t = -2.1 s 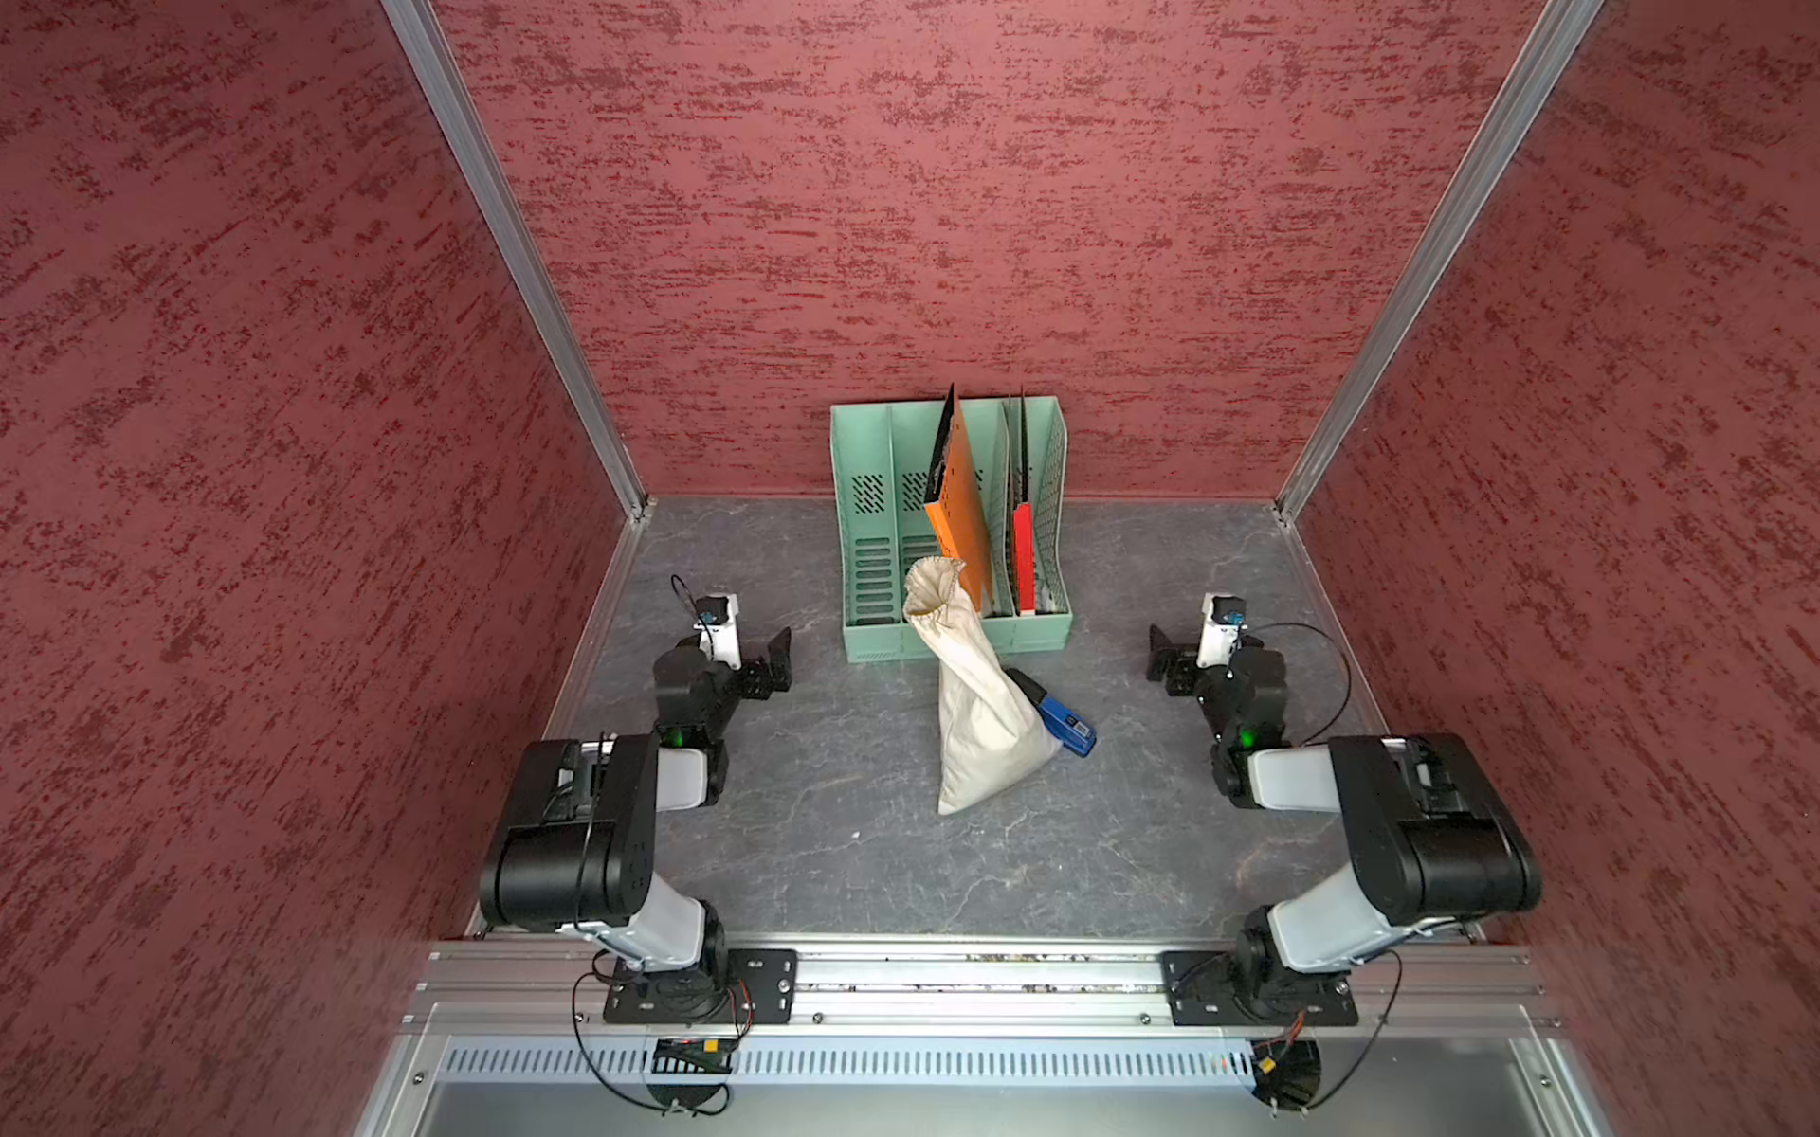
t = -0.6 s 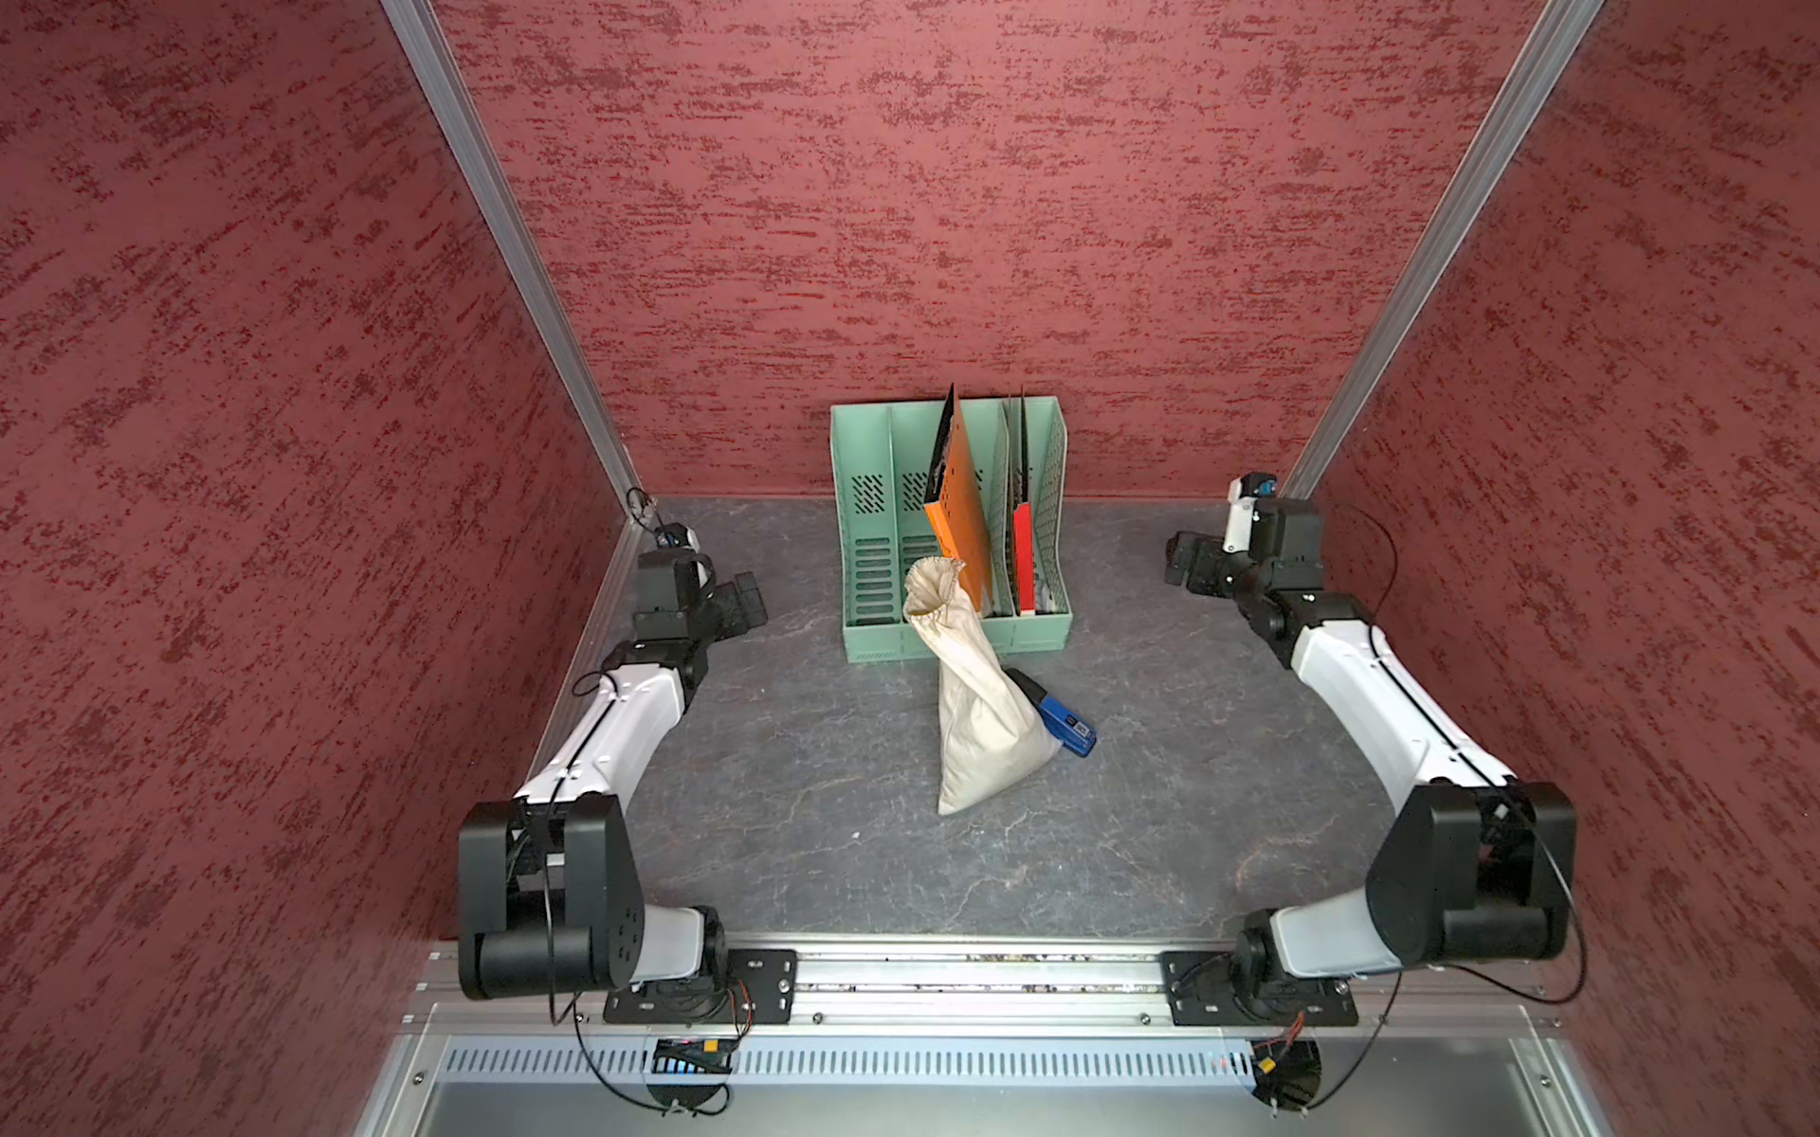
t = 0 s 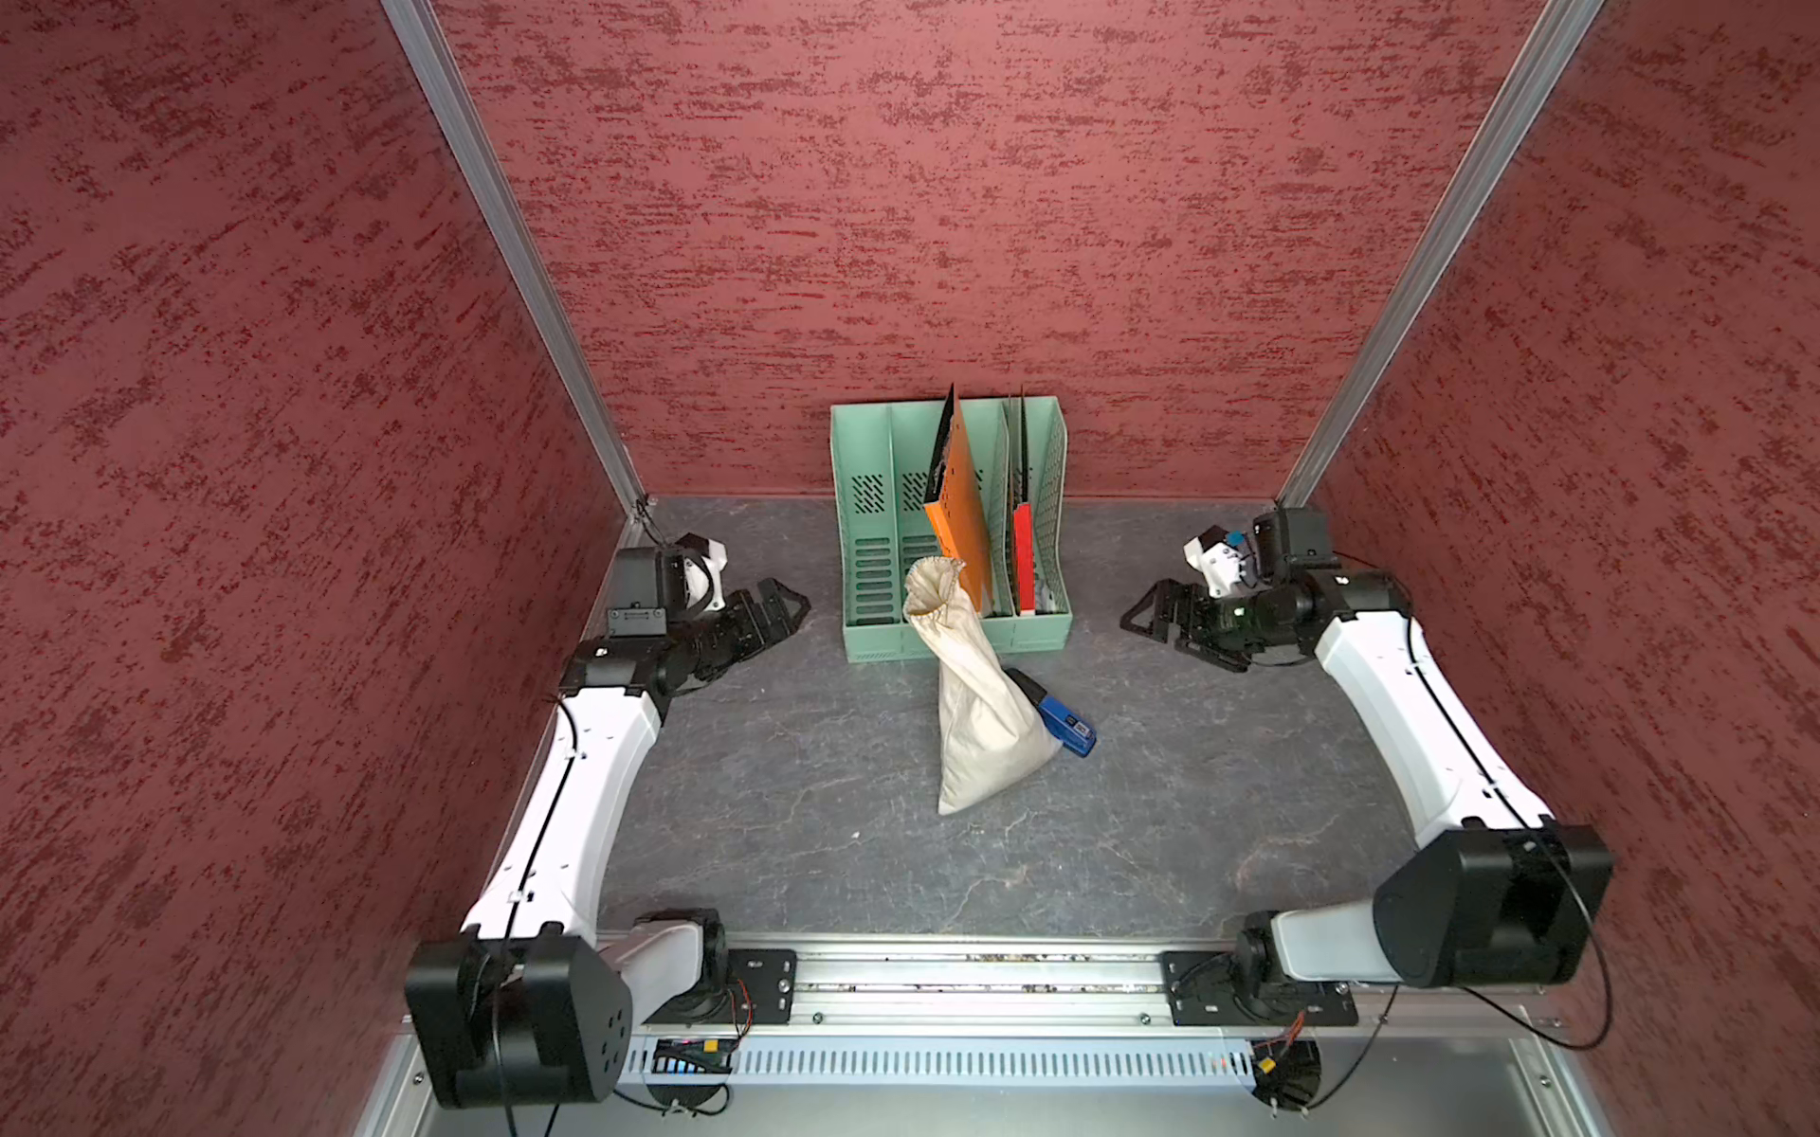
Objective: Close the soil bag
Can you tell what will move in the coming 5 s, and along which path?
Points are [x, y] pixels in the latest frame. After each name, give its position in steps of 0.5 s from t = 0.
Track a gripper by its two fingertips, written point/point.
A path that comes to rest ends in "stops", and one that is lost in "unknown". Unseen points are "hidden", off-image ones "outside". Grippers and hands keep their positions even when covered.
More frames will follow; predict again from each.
robot's left gripper: [755, 636]/[809, 605] [826, 681]/[883, 655] [844, 632]/[898, 602] [869, 599]/[921, 569] [910, 581]/[936, 569] [921, 611]/[931, 606] [962, 615]/[964, 615] [961, 632]/[964, 632] [951, 648]/[953, 648] [947, 649]/[950, 649] [931, 642]/[934, 642]
robot's right gripper: [1123, 623]/[1176, 646] [1112, 659]/[1163, 682] [1051, 680]/[1105, 697] [1002, 620]/[1060, 637] [1009, 624]/[1070, 641] [1012, 631]/[1074, 644] [1023, 610]/[1087, 621] [1023, 605]/[1087, 618] [1008, 621]/[1074, 634] [979, 609]/[1042, 615] [1004, 633]/[1021, 632]

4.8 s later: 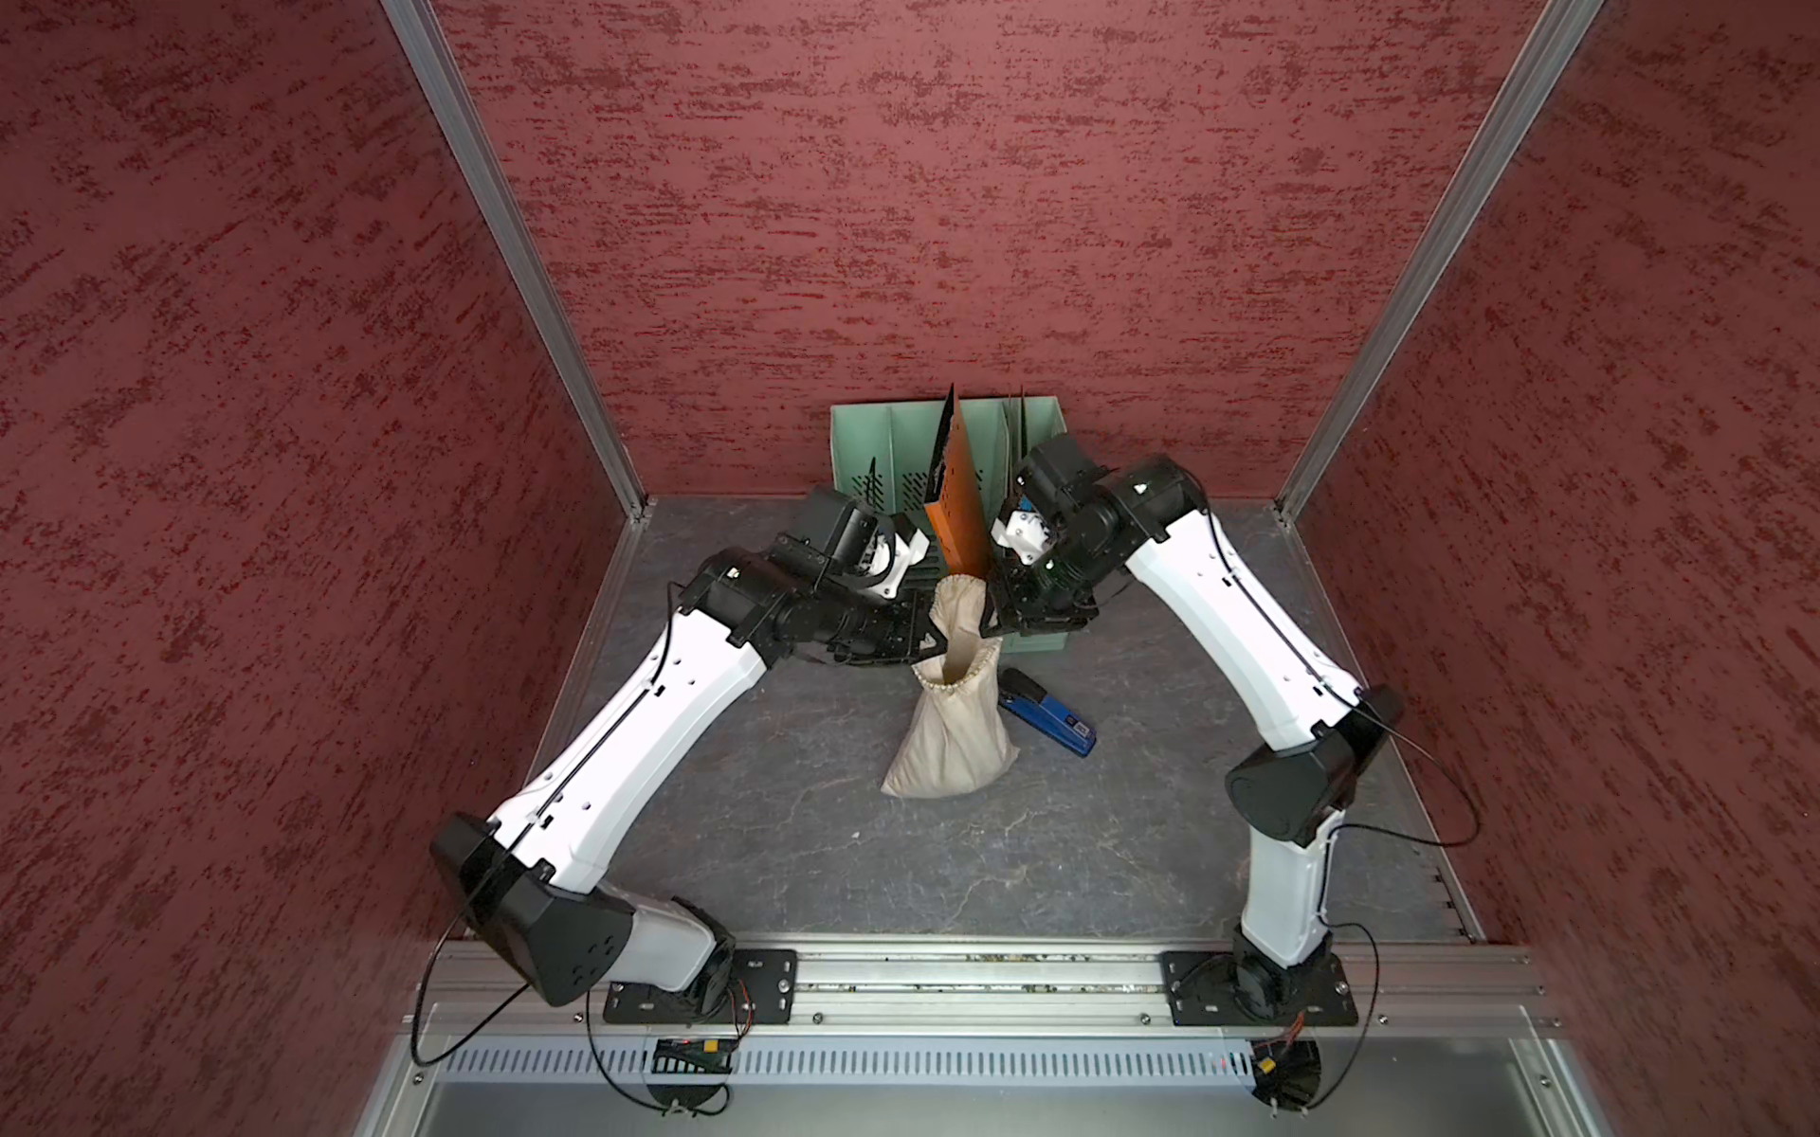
beige drawstring soil bag: [955, 699] [952, 699] [948, 699] [942, 699] [940, 703] [944, 713] [949, 725] [955, 732] stops
robot's left gripper: [942, 647]/[945, 647] [902, 636]/[906, 635] [911, 648]/[915, 648] [906, 648]/[910, 647] [900, 658]/[904, 657] [821, 646]/[880, 622] [839, 665]/[884, 630] [901, 706]/[941, 687] [932, 720]/[969, 698] [950, 713]/[982, 680] [953, 701]/[973, 679]
robot's right gripper: [984, 632]/[1023, 632] [1025, 634]/[1033, 633] [1009, 665]/[1036, 665] [1001, 671]/[1045, 670] [966, 631]/[1009, 629] [1006, 652]/[1008, 652] [1037, 694]/[1039, 693] [1027, 682]/[1030, 682] stops

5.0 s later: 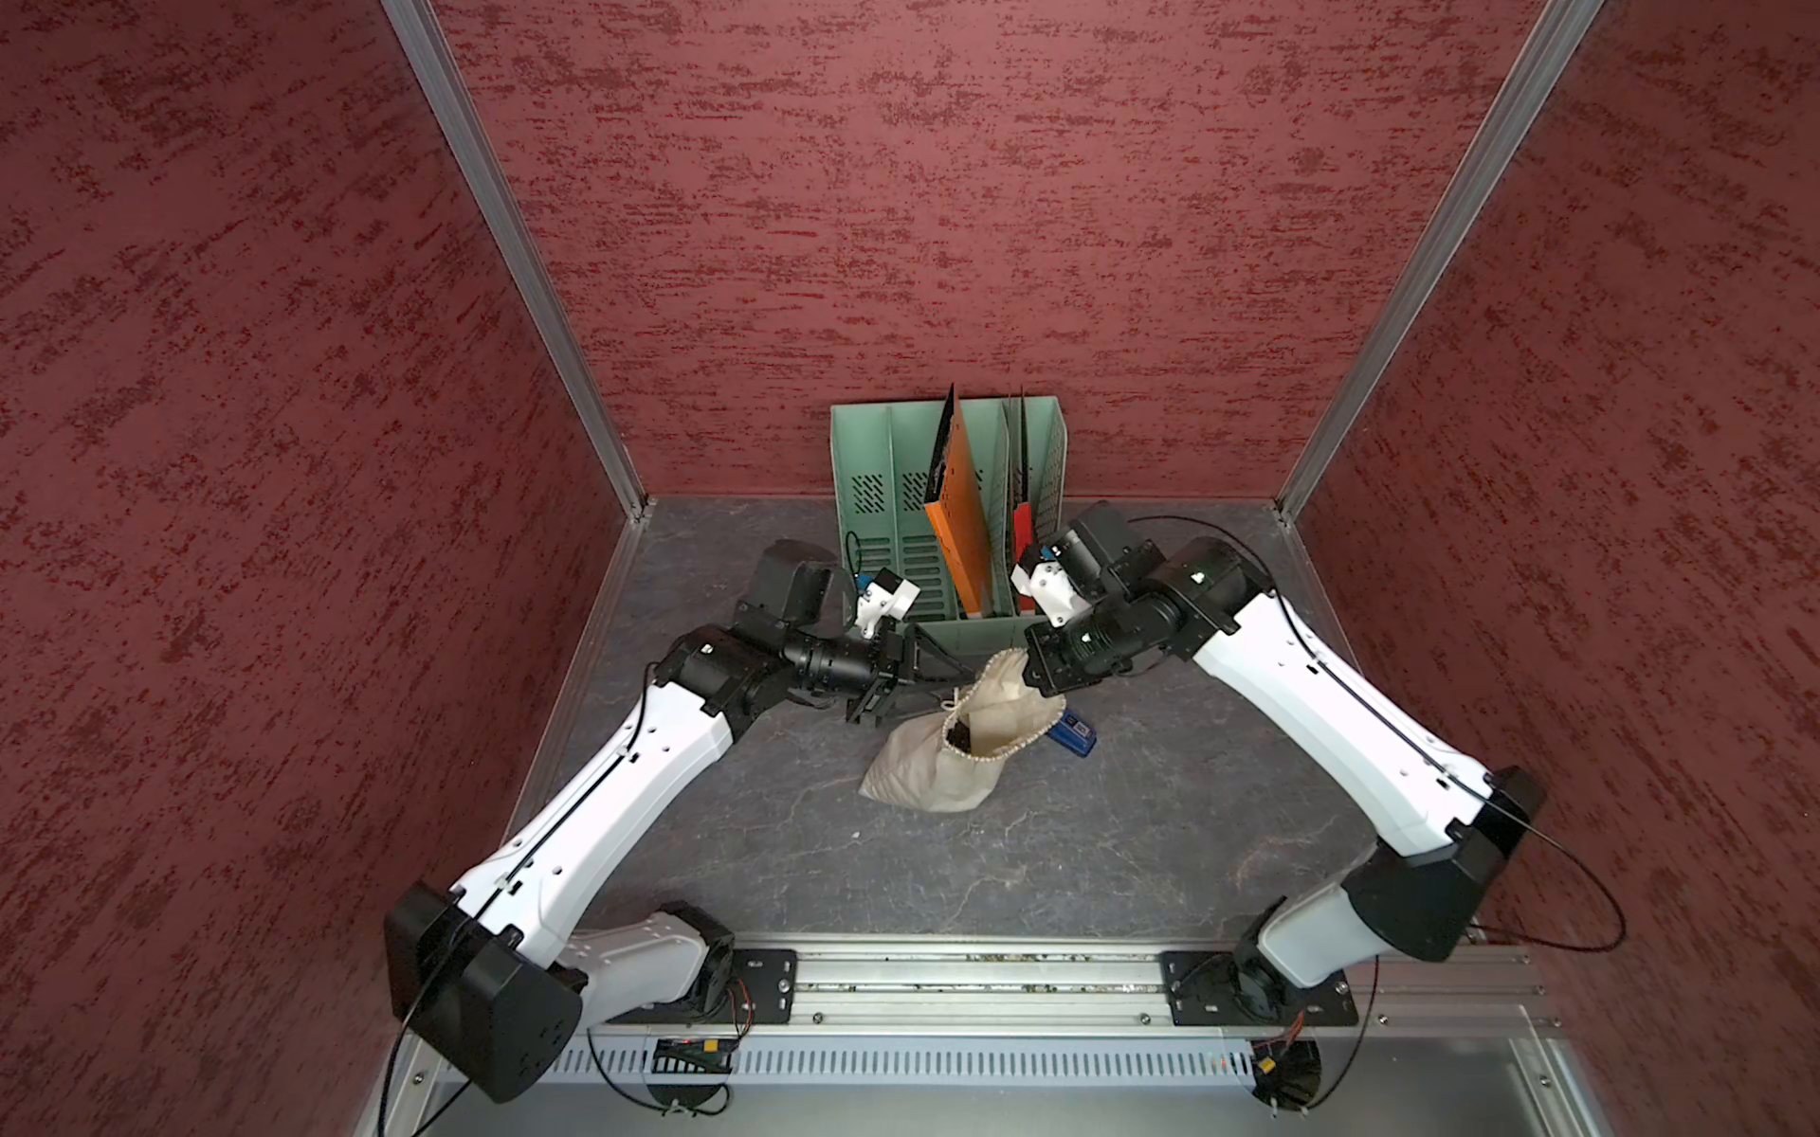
beige drawstring soil bag: [961, 739] [961, 739] [963, 728] [965, 717] [966, 709] stops
robot's left gripper: [953, 701]/[973, 679] [955, 695]/[966, 683] [934, 663]/[935, 662] [914, 625]/[914, 624] [908, 615]/[909, 615] [876, 622]/[876, 621] [882, 611]/[882, 610] [886, 603]/[887, 602] stops
robot's right gripper: [1026, 680]/[1028, 679] [1026, 680]/[1028, 679] [1030, 677]/[1032, 677] [1027, 667]/[1056, 662] [1044, 678]/[1046, 678] [1037, 662]/[1039, 662] [1017, 624]/[1046, 613] [944, 596]/[958, 572] [902, 615]/[911, 593] [890, 625]/[896, 608] [896, 634]/[904, 613]

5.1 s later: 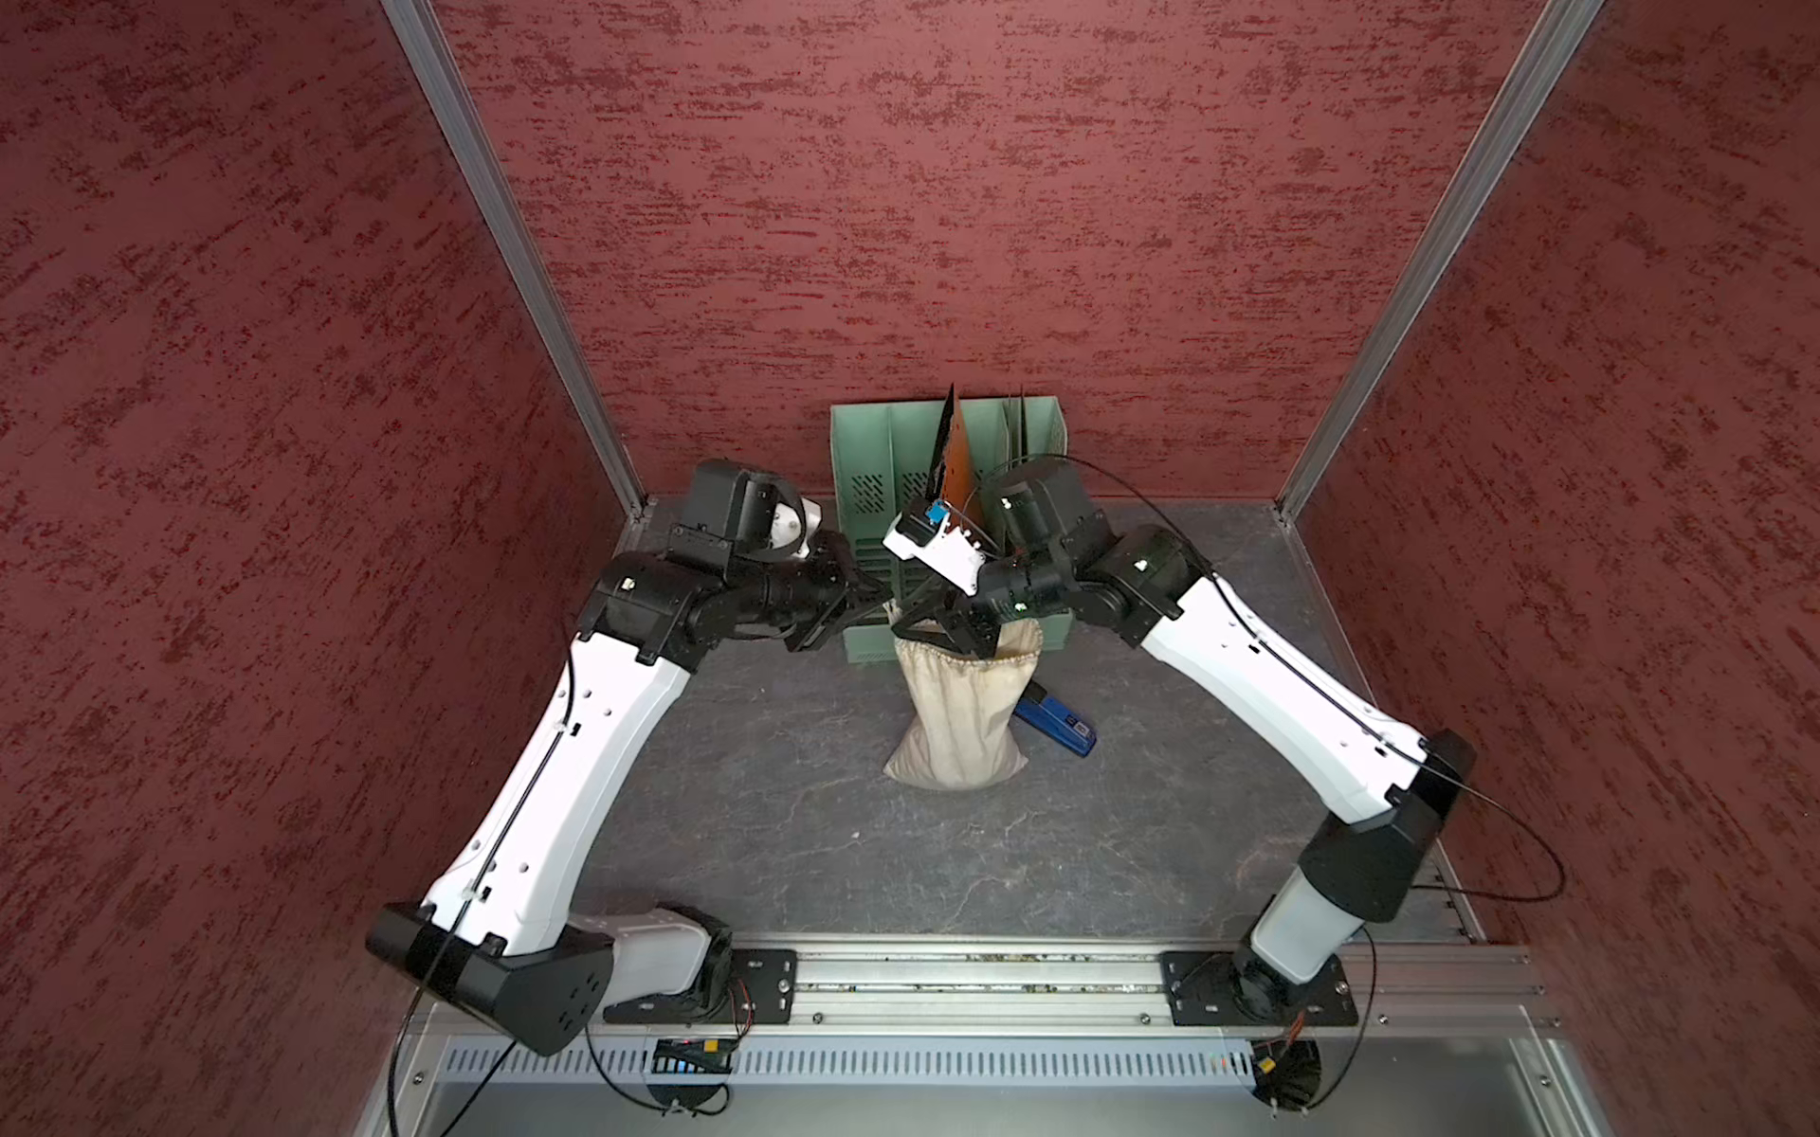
robot's left gripper: [889, 594]/[890, 594] [889, 590]/[890, 589] [886, 588]/[887, 587] [882, 589]/[883, 588] [883, 586]/[884, 585] [885, 585]/[886, 584] [885, 576]/[886, 575] [883, 562]/[883, 561] [871, 558]/[871, 557] [864, 551]/[865, 550] [859, 541]/[859, 540]

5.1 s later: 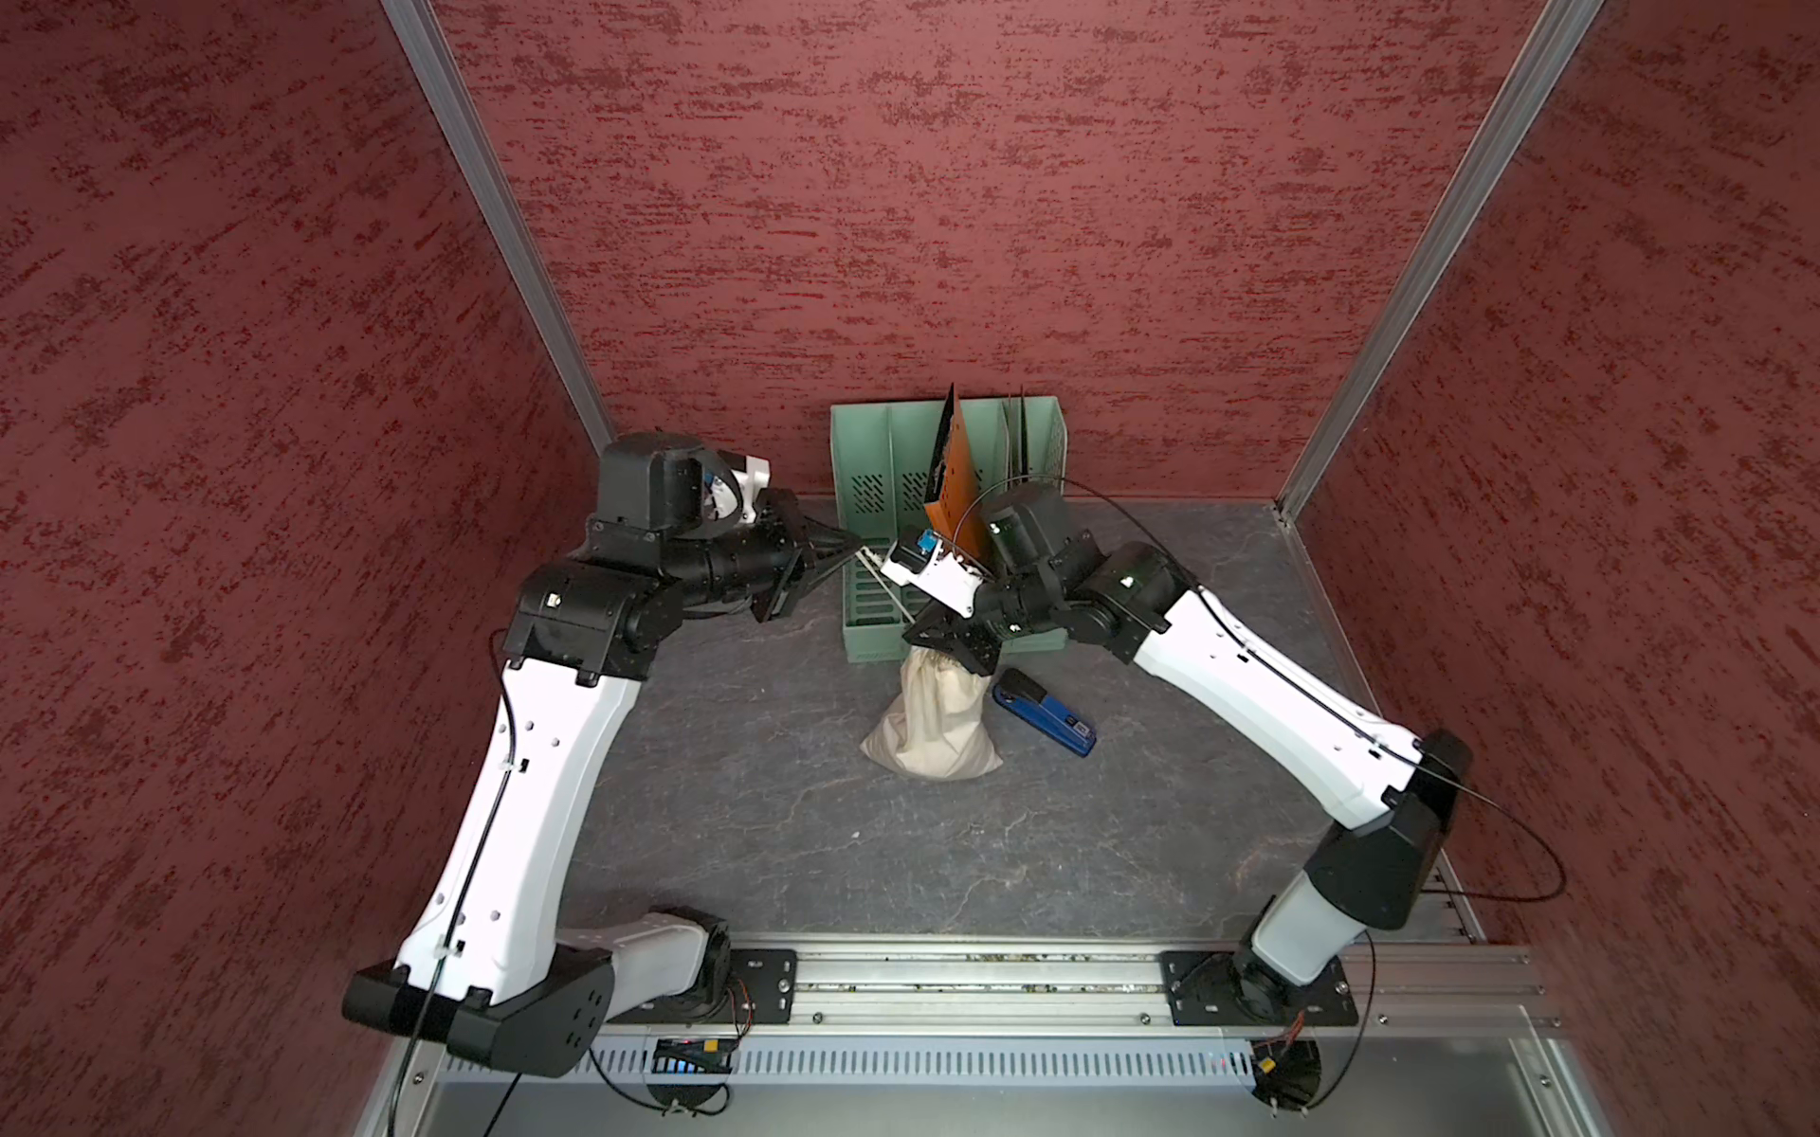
robot's left gripper: [857, 540]/[857, 539] [845, 531]/[846, 530] [843, 526]/[843, 525] [832, 510]/[833, 509] [819, 511]/[820, 509] [817, 518]/[818, 517] [837, 498]/[837, 497] [837, 483]/[837, 481] stops
robot's right gripper: [913, 639]/[915, 632] [920, 640]/[923, 634] [931, 634]/[933, 627] [934, 633]/[936, 626] [931, 634]/[934, 627] [937, 644]/[940, 636] [930, 654]/[935, 640] [960, 699]/[973, 673] [942, 687]/[963, 649] [904, 685]/[930, 633] [890, 668]/[914, 628]

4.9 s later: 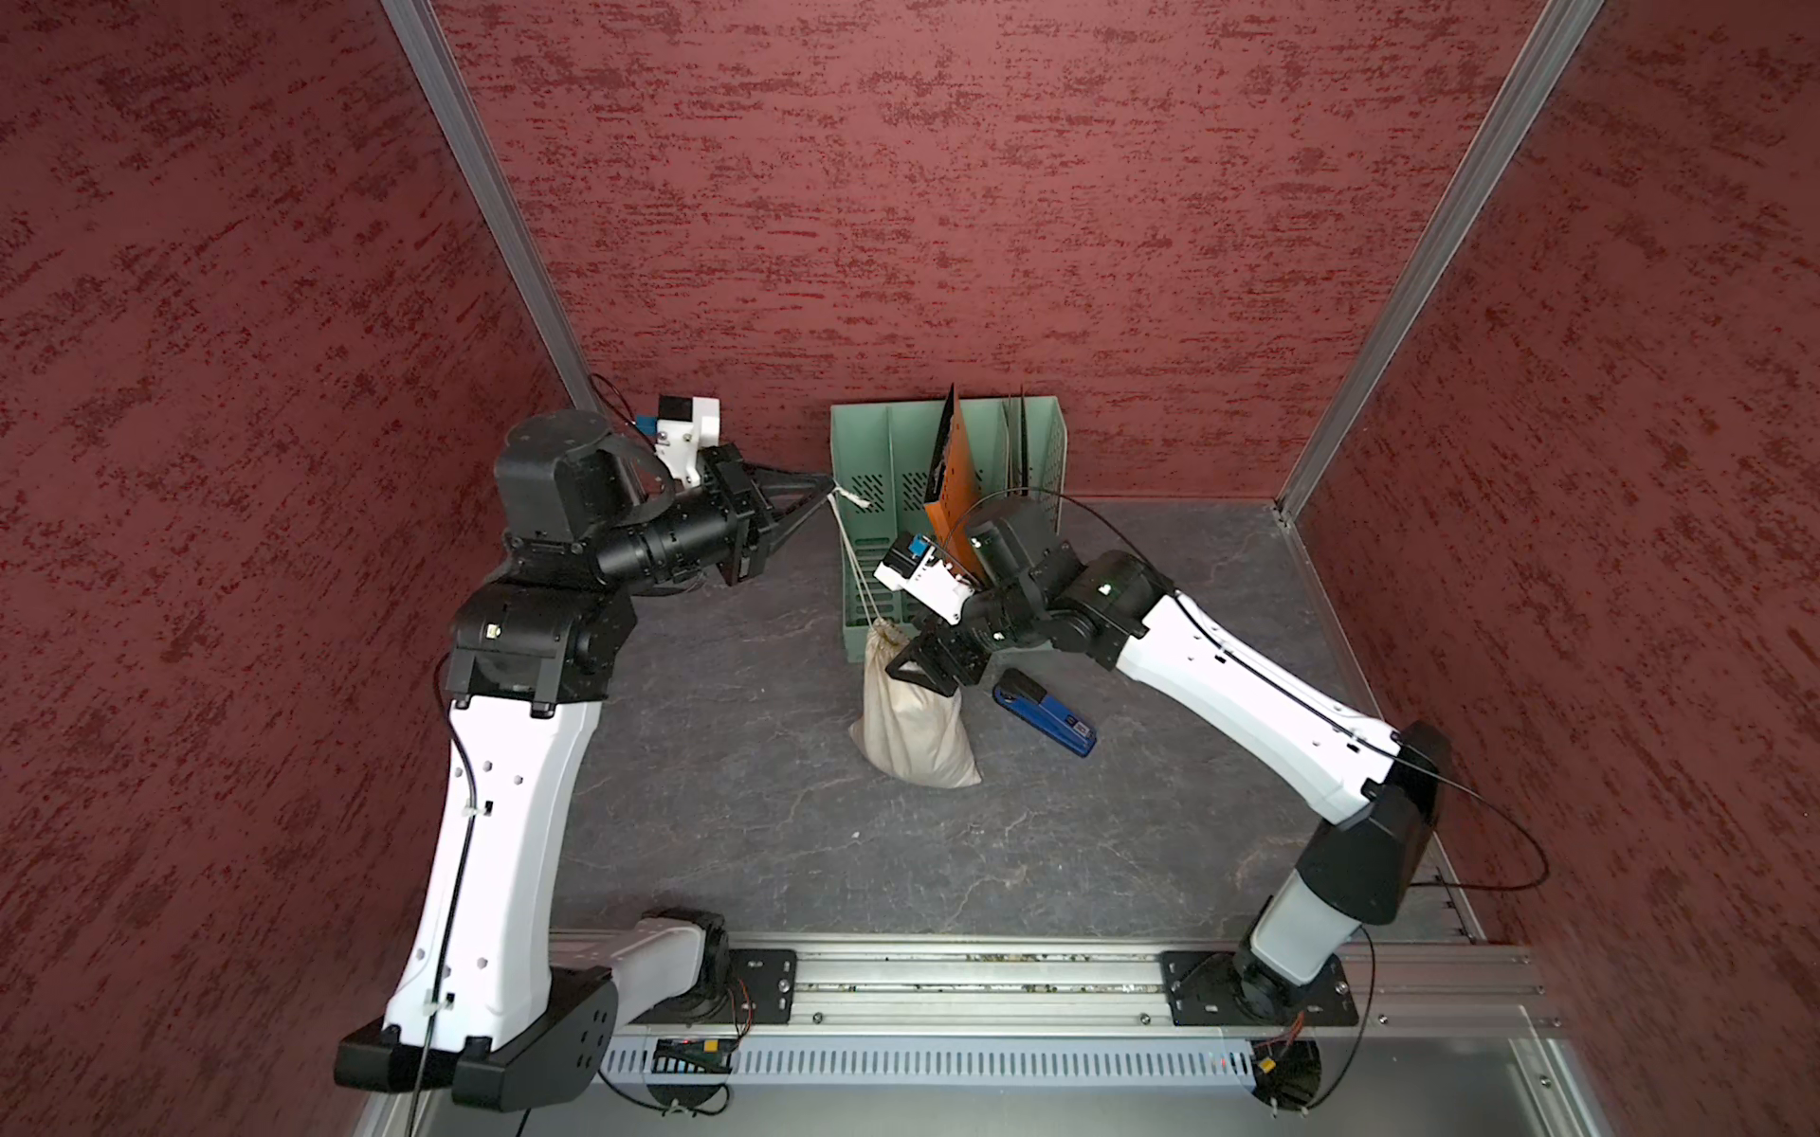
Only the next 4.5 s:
beige drawstring soil bag: [913, 713] [921, 704] [929, 695] [936, 680] [940, 663] [943, 665] [950, 665] [955, 664] [967, 660] [979, 656]
robot's left gripper: [829, 482]/[829, 481] [796, 498]/[796, 497] [771, 571]/[776, 555] [730, 617]/[770, 560] [755, 608]/[805, 588] [843, 580]/[891, 607] [897, 589]/[935, 631] [936, 600]/[966, 647] [973, 622]/[984, 647] [987, 637]/[988, 638]
robot's right gripper: [889, 672]/[916, 627] [900, 642]/[902, 638] [922, 630]/[925, 626] [937, 625]/[941, 621] [949, 595]/[953, 592] [950, 592]/[953, 588] [958, 592]/[961, 588] [958, 590]/[961, 586] [973, 579]/[976, 575] [1001, 558]/[1005, 555]

